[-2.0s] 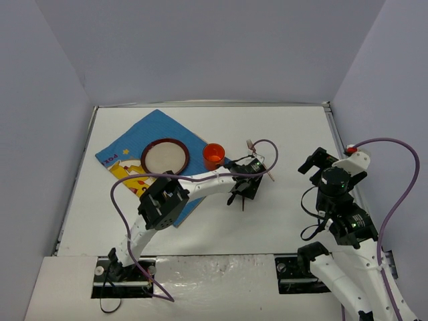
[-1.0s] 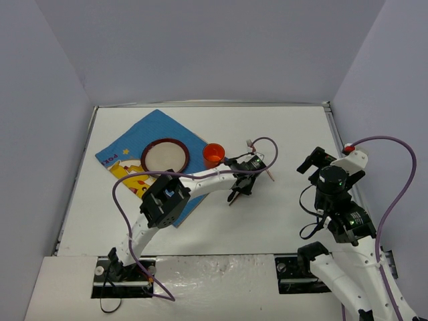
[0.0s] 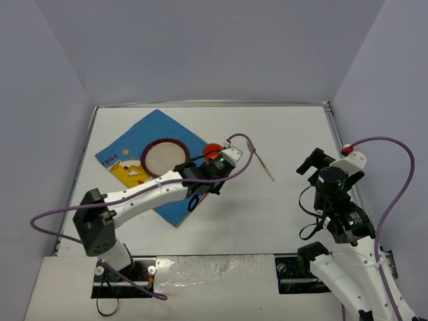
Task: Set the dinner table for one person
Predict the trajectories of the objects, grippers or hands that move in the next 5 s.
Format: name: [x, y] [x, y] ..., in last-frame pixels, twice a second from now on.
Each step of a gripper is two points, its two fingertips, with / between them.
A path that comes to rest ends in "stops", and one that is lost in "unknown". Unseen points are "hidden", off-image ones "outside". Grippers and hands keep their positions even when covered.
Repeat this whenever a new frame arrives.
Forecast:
copper knife: [207, 192] [187, 190] [191, 191] stops
copper fork: [260, 159] [260, 159] [260, 159] [260, 159] [260, 159] [260, 159] [260, 159] [260, 159] [257, 160] [245, 193] [236, 202]
robot's left gripper: [213, 182]/[214, 183] [182, 190]/[183, 191] [187, 193]/[188, 193] [188, 193]/[189, 194] [185, 192]/[191, 195] [173, 180]/[194, 189] [151, 171]/[177, 173] [137, 169]/[163, 169] [134, 169]/[161, 169] [135, 169]/[161, 169] [152, 174]/[177, 173]
robot's right gripper: [307, 158]/[334, 172] [306, 157]/[333, 171] [303, 157]/[330, 169] [301, 157]/[328, 169] [297, 158]/[324, 169] [273, 151]/[298, 157] [256, 158]/[275, 158] [253, 160]/[265, 158] [256, 159]/[257, 159] [244, 189]/[246, 189] [231, 196]/[240, 197]

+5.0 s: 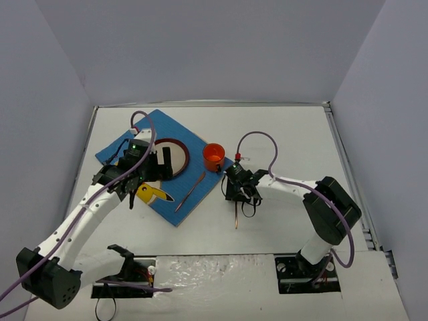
copper fork: [236, 202] [236, 202] [236, 202] [236, 202] [236, 201] [215, 189] [135, 144] stops
robot's left gripper: [146, 172]/[172, 171] [193, 181]/[218, 185] [226, 193]/[247, 198] [232, 199]/[243, 202] [236, 200]/[237, 200] [217, 181]/[218, 181] [140, 140]/[141, 140] [135, 139]/[136, 140] [136, 138]/[137, 139] [136, 138]/[137, 139] [134, 140]/[137, 142]
robot's right gripper: [230, 197]/[238, 198] [261, 159]/[285, 166] [288, 151]/[316, 161] [290, 152]/[318, 163] [292, 153]/[320, 164] [292, 154]/[320, 163] [284, 151]/[312, 158] [270, 148]/[297, 151] [263, 148]/[289, 151] stops

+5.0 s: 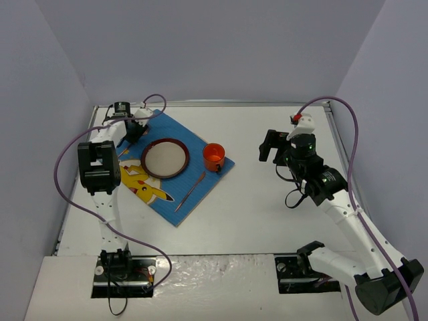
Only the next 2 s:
robot's left gripper: [133, 139]/[138, 142] [123, 125]/[141, 136] [77, 102]/[109, 100] [67, 172]/[100, 162] [81, 186]/[111, 177]
robot's right gripper: [260, 147]/[287, 149] [264, 146]/[291, 147] [285, 142]/[315, 145] [307, 150]/[338, 156] [306, 154]/[337, 159]

